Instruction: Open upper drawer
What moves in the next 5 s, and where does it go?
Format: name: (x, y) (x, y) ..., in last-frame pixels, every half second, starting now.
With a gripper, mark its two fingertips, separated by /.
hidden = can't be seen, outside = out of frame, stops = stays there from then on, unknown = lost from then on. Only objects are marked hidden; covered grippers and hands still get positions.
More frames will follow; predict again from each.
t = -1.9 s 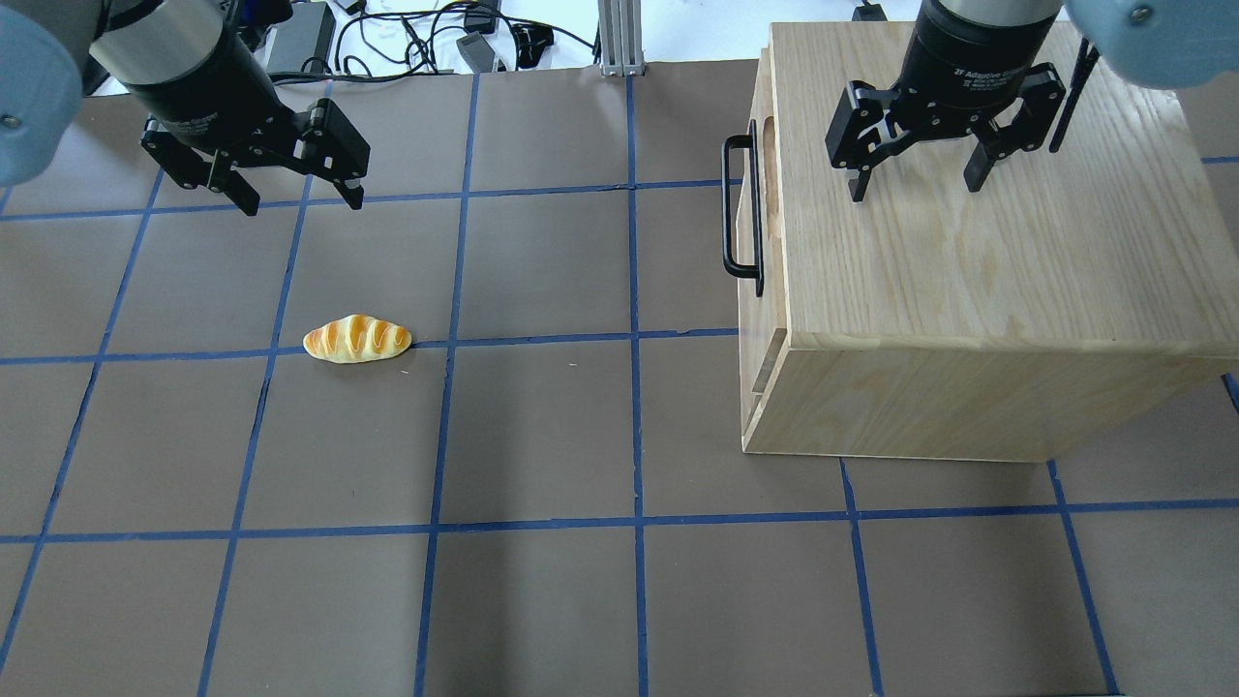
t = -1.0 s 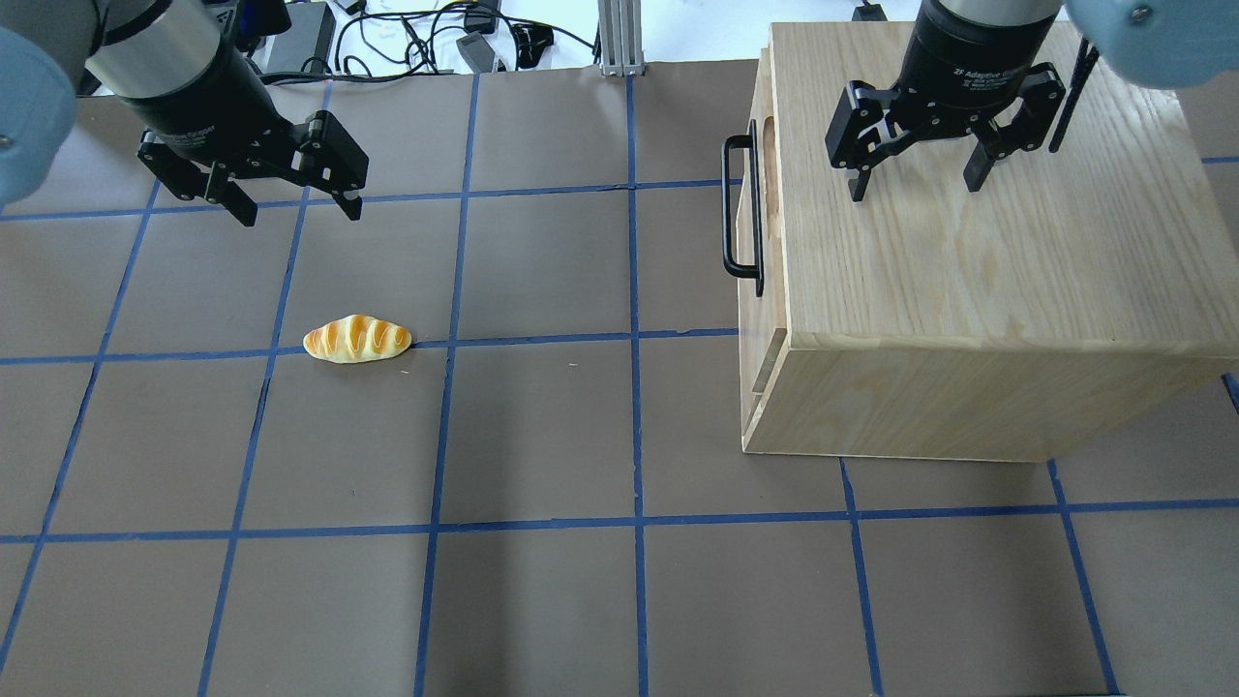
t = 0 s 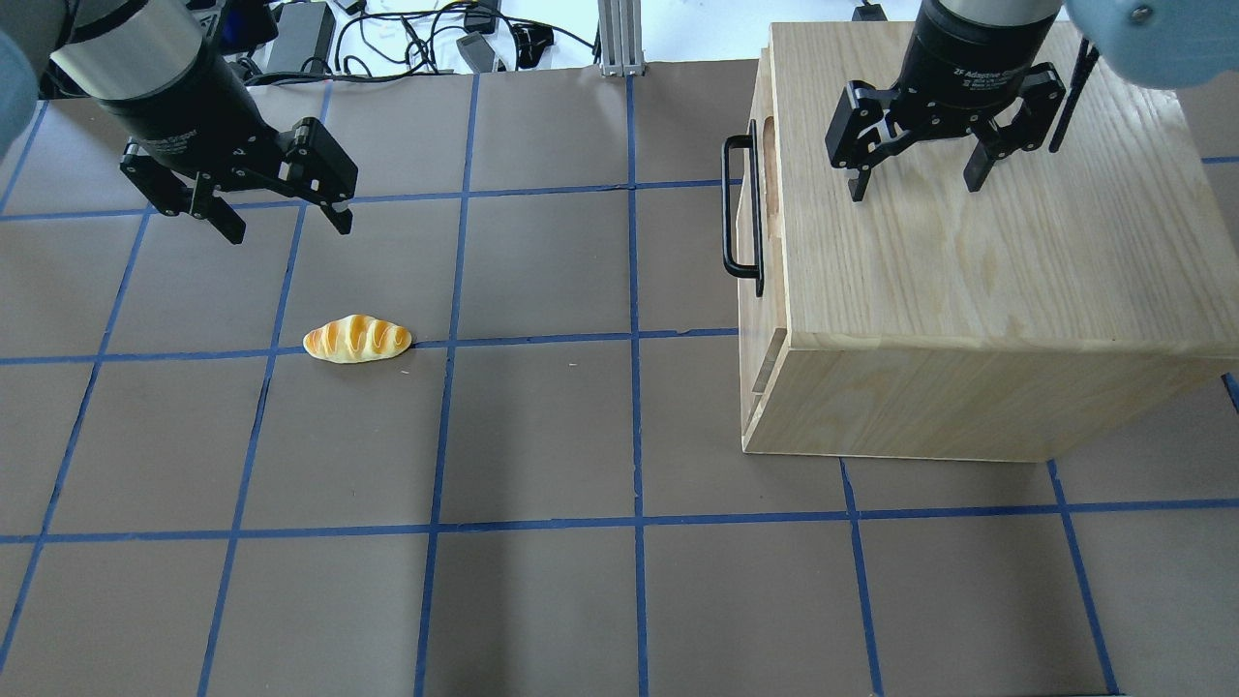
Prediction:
robot's left gripper: (245, 235)/(344, 226) (260, 224)/(358, 216) (323, 207)/(417, 194) (434, 196)/(523, 180) (541, 182)/(626, 157) (609, 187)/(694, 161) (641, 205)/(725, 182) (652, 215)/(735, 195) (653, 218)/(735, 199) (653, 223)/(735, 205) (647, 222)/(729, 208)

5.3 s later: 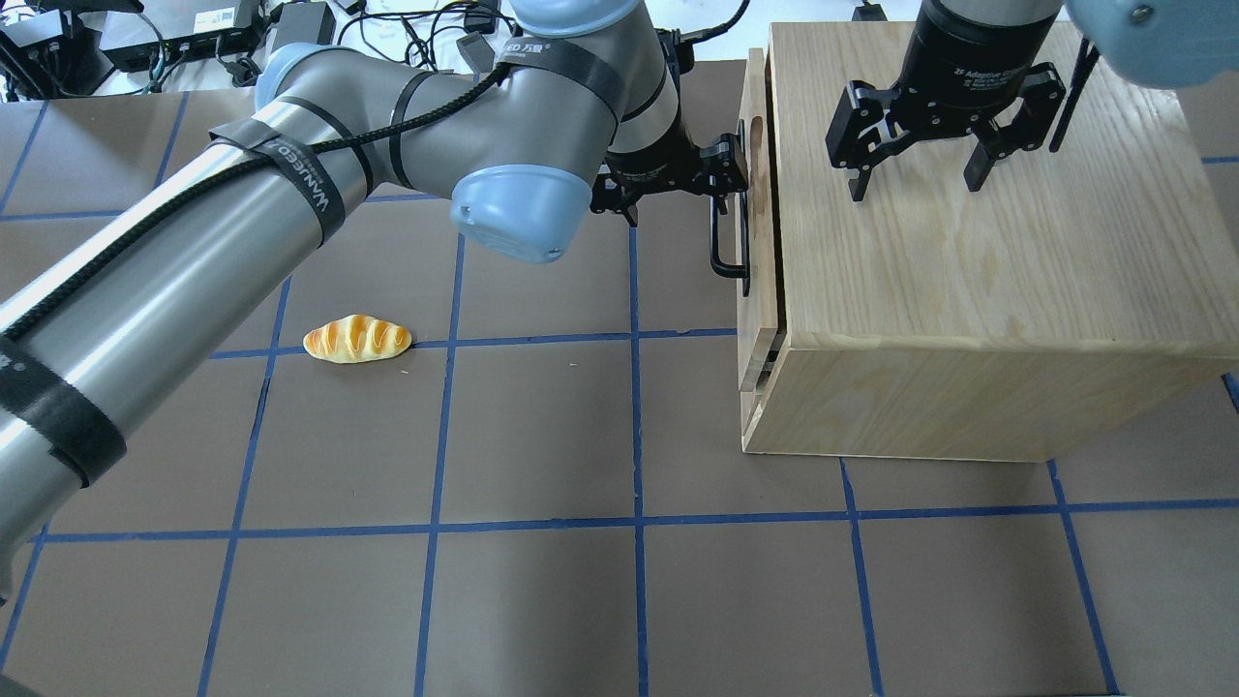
wooden upper drawer with black handle: (914, 217) (904, 217) (882, 217) (859, 217) (839, 217) (820, 217) (800, 217) (782, 217) (770, 217) (761, 217) (755, 217)
robot's left gripper: (638, 218)/(719, 207) (628, 212)/(710, 202) (613, 202)/(694, 191) (584, 192)/(664, 181) (562, 183)/(642, 176) (549, 178)/(628, 173) (535, 174)/(613, 174) (515, 168)/(593, 171) (507, 165)/(584, 171) (496, 164)/(573, 172) (493, 161)/(570, 172)

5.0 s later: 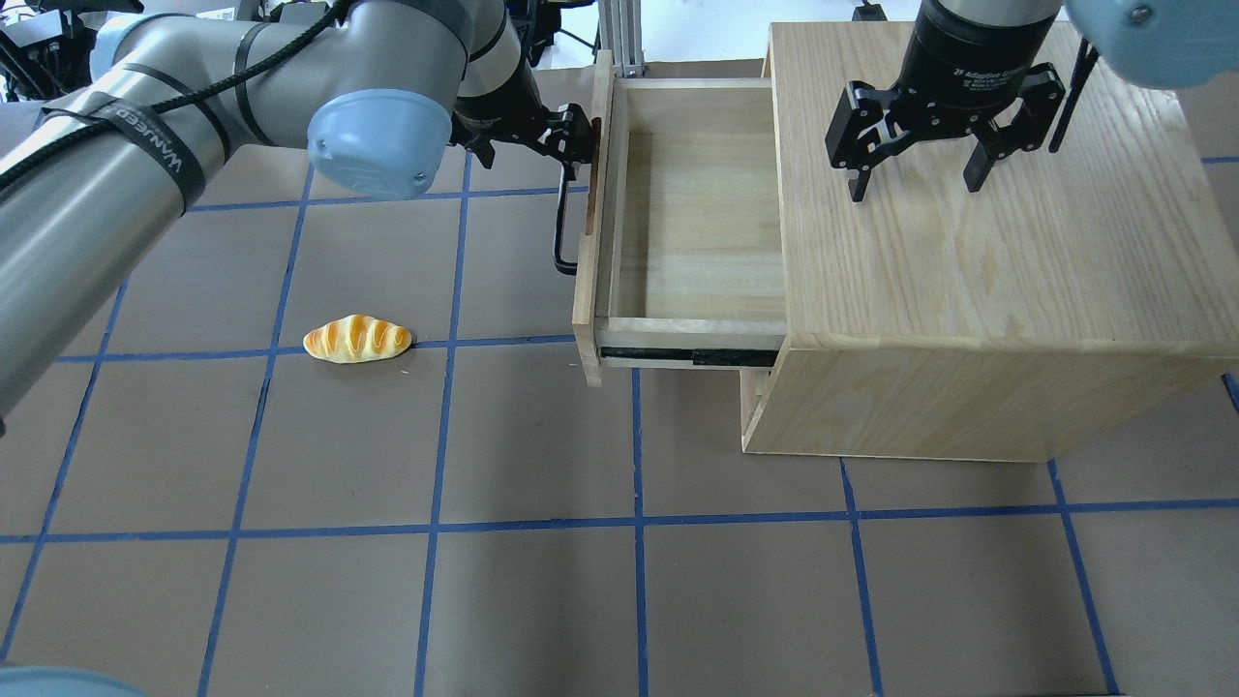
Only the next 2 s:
robot's left gripper: (493, 161)/(570, 171) (477, 161)/(558, 170) (411, 143)/(500, 147) (289, 146)/(386, 141) (229, 177)/(330, 172)

